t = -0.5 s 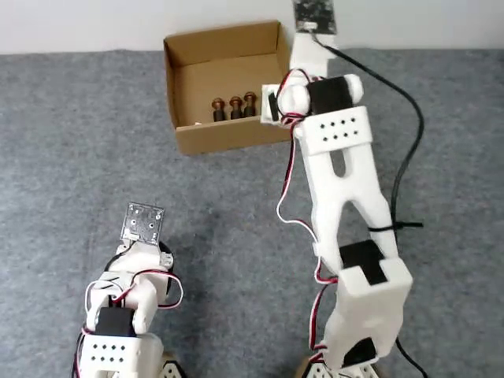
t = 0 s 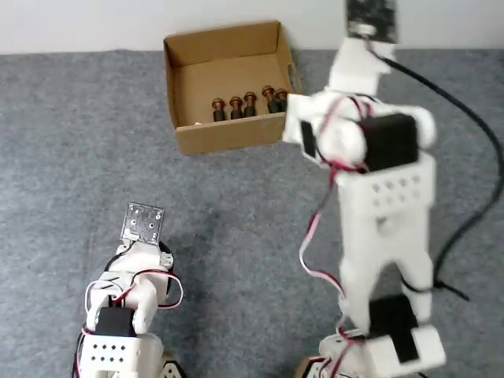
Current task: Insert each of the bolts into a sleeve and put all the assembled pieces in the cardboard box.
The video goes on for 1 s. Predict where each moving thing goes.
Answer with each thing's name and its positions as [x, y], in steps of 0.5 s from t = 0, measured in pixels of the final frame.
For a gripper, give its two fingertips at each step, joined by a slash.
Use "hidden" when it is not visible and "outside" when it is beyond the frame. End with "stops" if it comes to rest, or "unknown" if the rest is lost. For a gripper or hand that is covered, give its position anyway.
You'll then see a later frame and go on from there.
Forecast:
right gripper: [313, 115]/[335, 114] [386, 200]/[403, 204] [370, 243]/[384, 247]

